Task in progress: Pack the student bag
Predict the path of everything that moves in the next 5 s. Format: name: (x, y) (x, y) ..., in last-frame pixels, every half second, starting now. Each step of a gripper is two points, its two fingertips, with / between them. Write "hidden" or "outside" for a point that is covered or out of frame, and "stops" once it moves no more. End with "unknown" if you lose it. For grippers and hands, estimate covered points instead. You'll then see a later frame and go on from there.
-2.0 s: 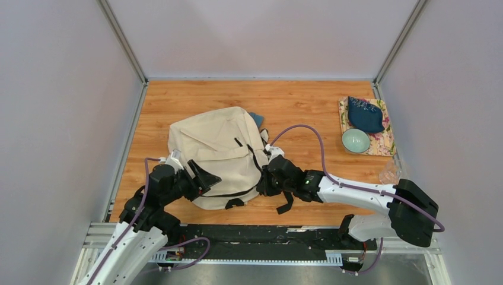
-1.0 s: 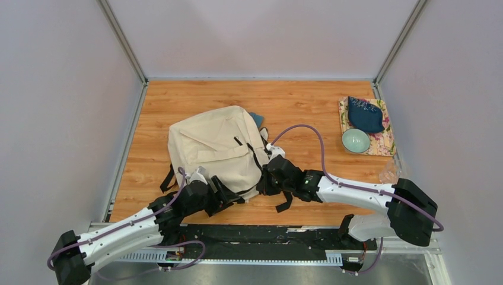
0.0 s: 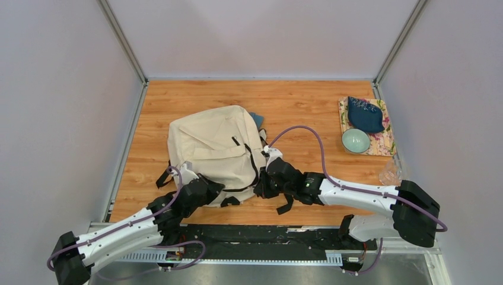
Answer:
robot's left gripper: (222, 185)/(222, 185) (214, 190)/(214, 190) (212, 194)/(212, 194) (220, 178)/(235, 184) (240, 184)/(252, 200) (236, 184)/(246, 196) (240, 193)/(240, 193) (237, 204)/(237, 204) (231, 197)/(239, 205) (238, 193)/(247, 201) (247, 196)/(247, 196)
robot's right gripper: (255, 190)/(255, 190) (259, 183)/(259, 183) (257, 181)/(257, 181) (259, 182)/(259, 182) (259, 182)/(259, 182) (258, 182)/(258, 182) (259, 182)/(259, 182) (254, 180)/(254, 180) (255, 187)/(255, 187) stops

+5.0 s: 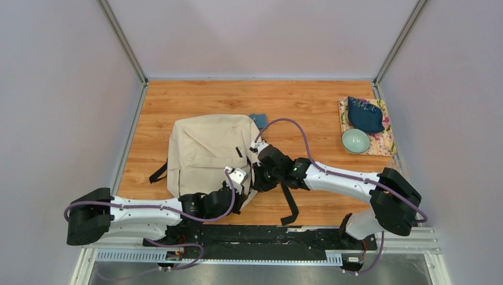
robot's left gripper: (247, 196)/(247, 196) (241, 196)/(248, 200) (243, 195)/(251, 200) (249, 196)/(249, 196) (250, 200)/(250, 200) (250, 202)/(250, 202) (248, 207)/(248, 207) (247, 207)/(247, 207) (245, 209)/(245, 209) (243, 209)/(243, 209) (241, 210)/(241, 210)
robot's right gripper: (255, 187)/(255, 187) (255, 189)/(255, 189) (255, 189)/(255, 189) (255, 189)/(255, 189) (256, 183)/(256, 183) (261, 185)/(261, 185) (257, 201)/(257, 201) (260, 179)/(260, 179) (260, 176)/(268, 173) (244, 197)/(250, 191) (241, 204)/(246, 196)

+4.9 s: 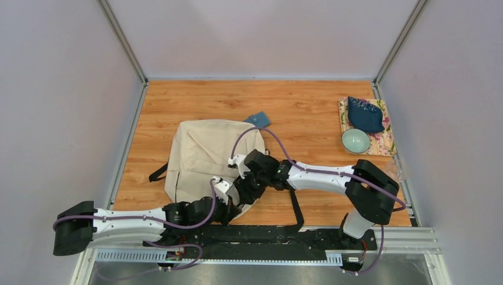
robot's left gripper: (241, 210)/(241, 210) (239, 210)/(239, 210) (239, 210)/(239, 210) (240, 211)/(240, 211) (242, 210)/(242, 210) (252, 209)/(252, 209) (240, 202)/(250, 211) (229, 161)/(246, 164) (241, 160)/(256, 162) (242, 162)/(252, 163) (247, 163)/(247, 163)
robot's right gripper: (241, 202)/(246, 194) (241, 203)/(241, 202) (245, 194)/(245, 194) (249, 184)/(249, 184) (254, 172)/(254, 172) (270, 169)/(270, 169) (272, 159)/(285, 160) (266, 168)/(277, 170) (268, 173)/(278, 176) stops

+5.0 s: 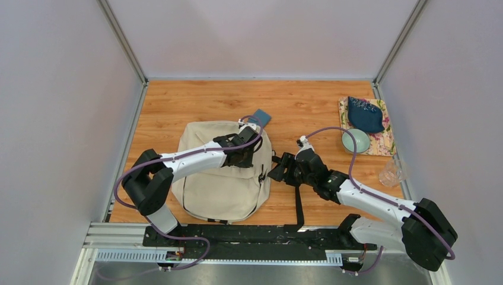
robot's left gripper: (247, 163)/(247, 163) (244, 164)/(244, 164) (245, 161)/(245, 161) (240, 161)/(249, 162) (243, 161)/(249, 161) (246, 162)/(246, 162) (244, 159)/(244, 159) (244, 159)/(244, 159) (240, 158)/(240, 158) (233, 158)/(243, 160) (247, 142)/(262, 147)
robot's right gripper: (268, 174)/(279, 177) (263, 178)/(273, 181) (251, 171)/(259, 174) (249, 171)/(257, 174) (249, 172)/(257, 175) (249, 172)/(257, 175) (247, 171)/(254, 174) (248, 172)/(249, 172) (252, 171)/(252, 171) stops

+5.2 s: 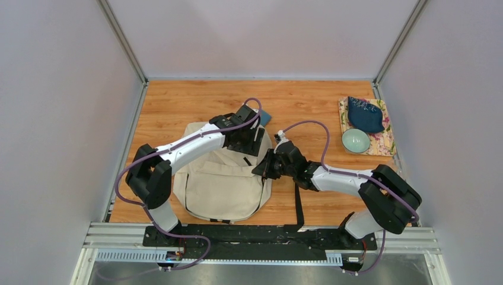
robot's left gripper: (241, 150)/(257, 154) (237, 159)/(254, 160) (245, 161)/(250, 161) (249, 162)/(249, 162) (239, 161)/(239, 161) (242, 161)/(250, 161) (244, 165)/(255, 163) (244, 166)/(256, 164) (251, 165)/(252, 165) (251, 164)/(251, 164) (240, 160)/(240, 160)

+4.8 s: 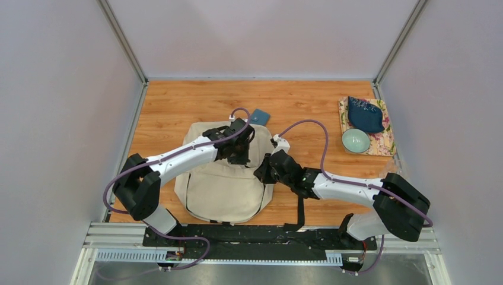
robot's left gripper: (245, 162)/(245, 162) (234, 160)/(234, 160) (243, 163)/(254, 161) (246, 166)/(257, 164) (253, 164)/(255, 164) (253, 163)/(253, 163) (238, 163)/(238, 163) (220, 159)/(220, 159) (198, 160)/(198, 160) (182, 164)/(199, 161) (178, 166)/(195, 160)
robot's right gripper: (255, 172)/(256, 172) (256, 173)/(256, 173) (256, 173)/(256, 173) (256, 174)/(256, 174) (257, 175)/(257, 175) (257, 175)/(257, 175) (257, 173)/(257, 173) (258, 174)/(258, 174) (261, 170)/(261, 170) (282, 157)/(294, 159) (285, 145)/(294, 150)

